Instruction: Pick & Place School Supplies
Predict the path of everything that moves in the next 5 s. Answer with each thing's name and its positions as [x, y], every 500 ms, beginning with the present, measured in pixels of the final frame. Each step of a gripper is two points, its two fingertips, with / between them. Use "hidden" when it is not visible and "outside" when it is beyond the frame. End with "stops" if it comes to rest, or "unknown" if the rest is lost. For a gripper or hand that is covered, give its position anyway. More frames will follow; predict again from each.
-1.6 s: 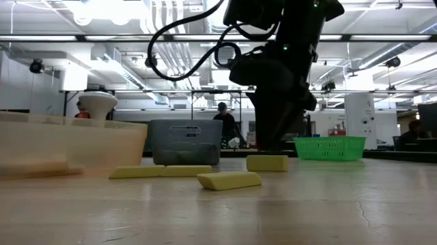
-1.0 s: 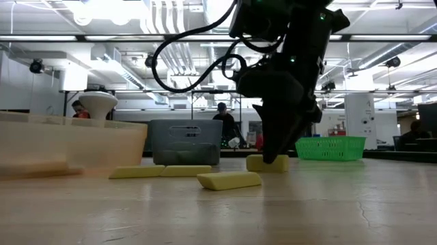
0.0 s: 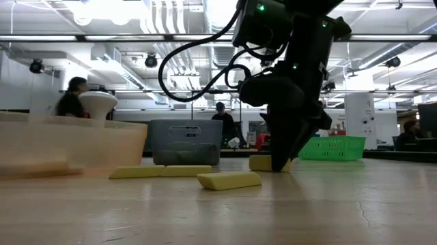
yellow eraser: [270, 163] [290, 105] [309, 47] [326, 73] [329, 110] hidden hidden hidden hidden hidden hidden
green plastic basket: [330, 148] [330, 148] [330, 148] [330, 148] [330, 148] [325, 147] [321, 146] stops
robot's right gripper: [277, 169]/[279, 169] [270, 90]/[273, 91] [310, 53]/[312, 53] [324, 78]/[327, 79] [327, 116]/[330, 116] [328, 141]/[331, 142] [327, 155]/[330, 156] [324, 153]/[332, 154] [311, 131]/[318, 132] [293, 75]/[298, 79] [278, 34]/[281, 40]

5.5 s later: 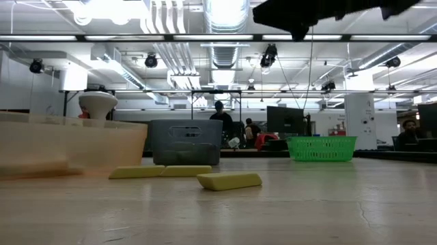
robot's right gripper: [253, 12]/[254, 19] [231, 53]/[232, 61] [204, 91]/[207, 96] [207, 102]/[208, 108] [205, 109]/[206, 116] [197, 110]/[198, 115] [172, 133]/[176, 138] [187, 153]/[190, 153] [185, 170]/[187, 169] [186, 175]/[187, 172] [187, 175]/[188, 173]

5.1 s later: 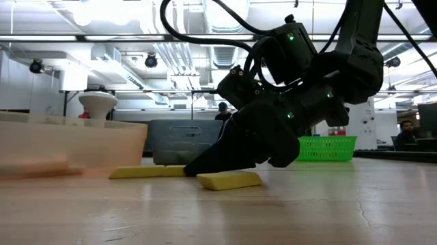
yellow eraser: [186, 171] [186, 126] [234, 65] [290, 45] [305, 78] [311, 109] [313, 129] hidden hidden hidden hidden
robot's right gripper: [187, 175]/[188, 173] [183, 127]/[186, 127] [235, 66]/[239, 67] [287, 45]/[292, 46] [310, 76]/[316, 76] [306, 112]/[312, 112] [309, 128]/[316, 128] [309, 139]/[317, 140] [309, 141]/[318, 142] [305, 129]/[313, 130] [296, 81]/[303, 84]

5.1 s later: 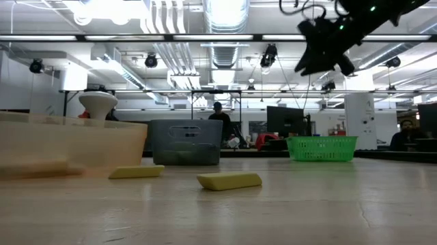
robot's right gripper: [295, 71]/[300, 75] [314, 7]/[309, 16] outside/[317, 4] [301, 35]/[289, 42] [276, 68]/[257, 78] [254, 111]/[228, 115] [263, 145]/[226, 143] [245, 162]/[217, 159] [249, 186]/[220, 180] [243, 189]/[217, 181] [237, 191]/[223, 187]

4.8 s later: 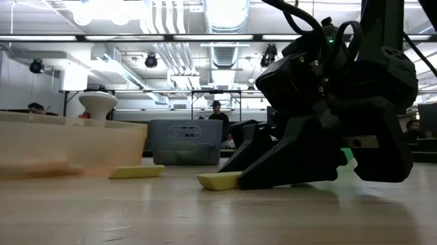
yellow eraser: [229, 180] [227, 180] [235, 123] [243, 66] [263, 40] [301, 59] [316, 74] hidden hidden hidden hidden
robot's right gripper: [239, 191]/[220, 185] [235, 191]/[225, 188] [231, 184]/[221, 180] [215, 79]/[216, 80] [268, 23]/[271, 26] [308, 48]/[313, 49] [312, 92]/[318, 93] [312, 125]/[319, 127] [312, 137]/[321, 139] [309, 134]/[318, 136] [286, 82]/[292, 85]

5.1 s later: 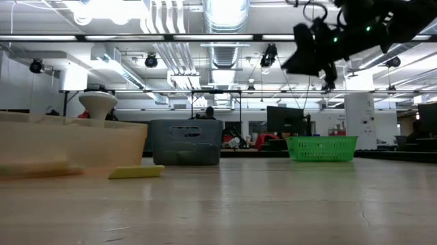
robot's left gripper: outside outside outside outside/[116, 0] outside [129, 10]/outside [128, 20]/[134, 12] [62, 78]/[76, 67] [26, 98]/[39, 95] [32, 107]/[44, 103] [54, 116]/[64, 109]
robot's right gripper: [281, 69]/[286, 73] [276, 44]/[276, 49] stops

